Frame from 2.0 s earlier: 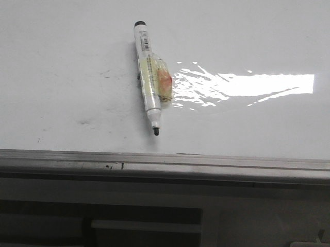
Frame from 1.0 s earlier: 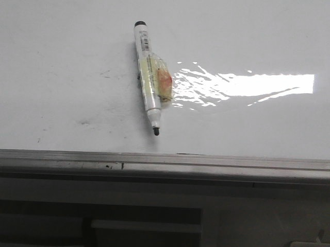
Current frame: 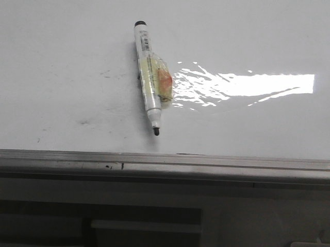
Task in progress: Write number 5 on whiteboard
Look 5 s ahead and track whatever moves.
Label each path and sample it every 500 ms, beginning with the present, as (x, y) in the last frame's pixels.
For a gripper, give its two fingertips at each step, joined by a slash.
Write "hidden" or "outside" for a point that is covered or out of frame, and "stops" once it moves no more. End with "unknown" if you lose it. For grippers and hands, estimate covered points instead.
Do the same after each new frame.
white marker with taped red magnet: (151, 78) (151, 78) (151, 78) (151, 78) (151, 78) (161, 58) (148, 46) (150, 40) (146, 43) (168, 7) (214, 1)
left gripper: outside outside outside (154, 100)/(138, 41) (171, 107)/(180, 50) (152, 114)/(144, 95) (121, 106)/(115, 70) (123, 98)/(117, 62) (120, 101)/(112, 67) (74, 8)/(67, 0) outside
right gripper: outside outside outside outside outside outside (285, 25)/(294, 4) (143, 73)/(155, 26) (115, 47)/(139, 26) (148, 2)/(168, 0) outside

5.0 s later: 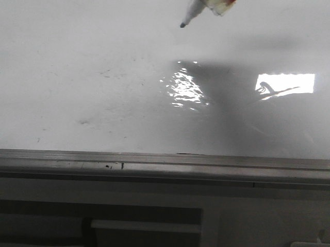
white marker with taped red magnet: (214, 1) (232, 15) (226, 61) (261, 53) (224, 107) (234, 2) (230, 26) (253, 24) (274, 6) (227, 1) (185, 5)
left gripper: outside outside outside outside outside outside outside outside outside (73, 21)/(67, 0) (192, 78)/(164, 37)
right gripper: outside (214, 11)/(229, 0) (208, 57)/(224, 44) (243, 46)/(259, 34) (205, 102)/(223, 89) outside (212, 20)/(228, 8) (236, 17)/(252, 5) outside outside outside

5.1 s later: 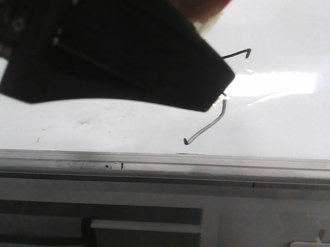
white marker with taped red magnet: (178, 6) (170, 6) (132, 13) (137, 52) (145, 69) (153, 85) (160, 98) stops
left gripper: (222, 93)/(188, 46) (209, 89)/(180, 44) (163, 80)/(139, 49) (166, 99)/(179, 57) (172, 93)/(183, 48) (179, 87)/(187, 39) (184, 83)/(191, 32) outside outside outside outside

